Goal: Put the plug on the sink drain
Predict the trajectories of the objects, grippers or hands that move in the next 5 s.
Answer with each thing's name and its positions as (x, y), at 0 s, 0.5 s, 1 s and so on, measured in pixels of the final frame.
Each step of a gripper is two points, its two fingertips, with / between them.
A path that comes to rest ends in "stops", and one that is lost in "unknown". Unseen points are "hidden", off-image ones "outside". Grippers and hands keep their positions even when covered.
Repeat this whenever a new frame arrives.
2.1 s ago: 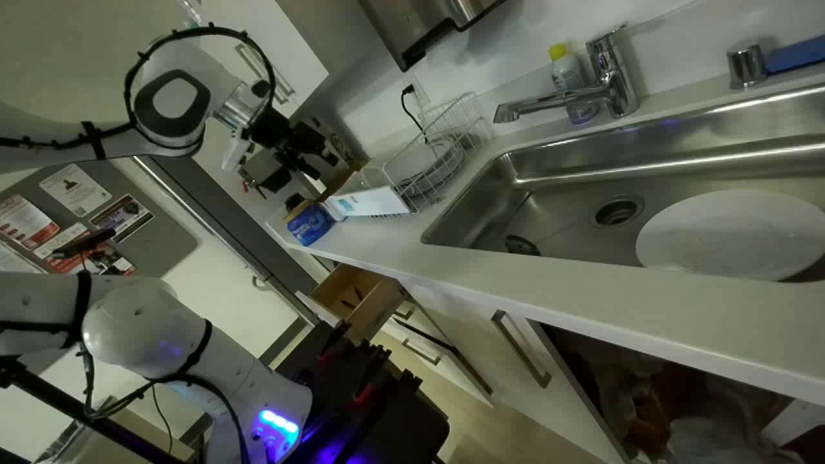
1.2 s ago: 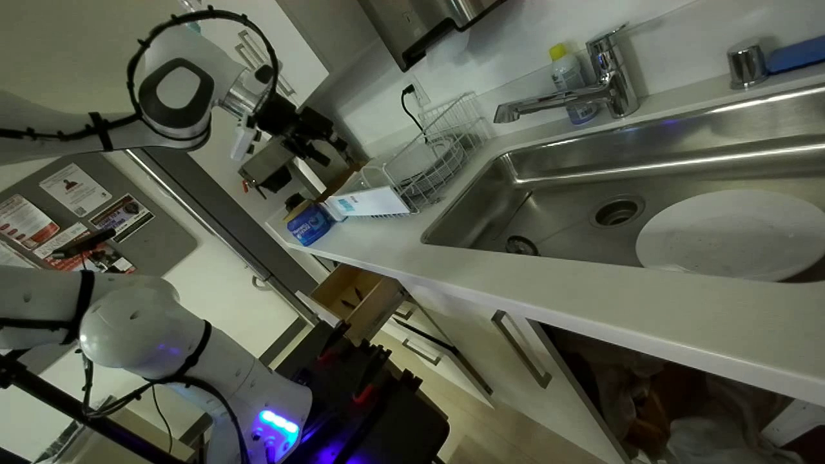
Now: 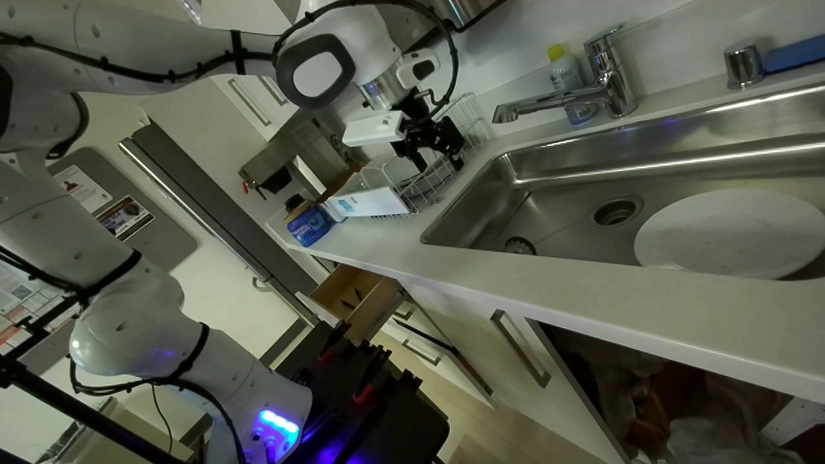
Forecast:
gripper: (460, 166)/(426, 169) (459, 166)/(425, 168) (518, 176)/(477, 179) (523, 208)/(483, 202) (531, 202)/(491, 195) (528, 208)/(489, 201) (521, 235)/(484, 227) (522, 241)/(487, 234) (517, 243)/(487, 235) (507, 245)/(498, 243) (506, 241)/(505, 240)

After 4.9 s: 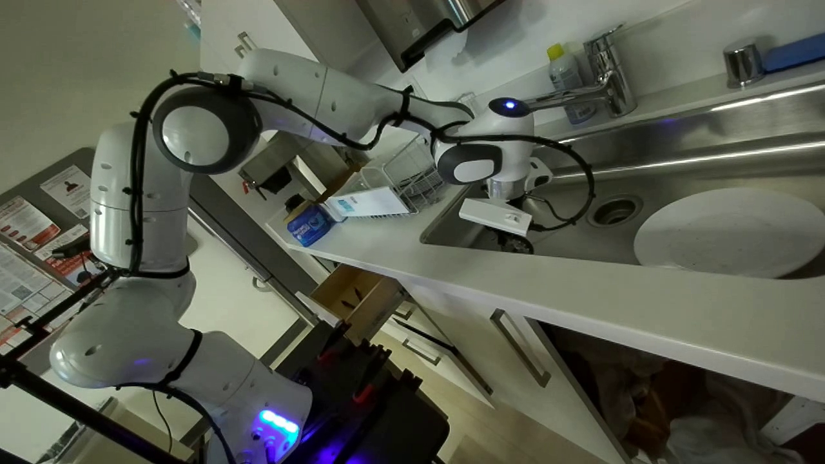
round metal sink plug: (517, 246) (534, 224) (552, 208) (576, 201) (603, 198) (610, 202) (617, 202) (618, 203) (618, 203) stops
gripper: (504, 243)/(503, 243) (518, 219)/(517, 218) (537, 207)/(535, 207) (554, 203)/(552, 203) (587, 204)/(585, 205) (596, 207)/(594, 208) (603, 206)/(602, 207) (606, 205)/(604, 206) (607, 203)/(605, 203) (598, 207)/(596, 207) (598, 212)/(591, 214)

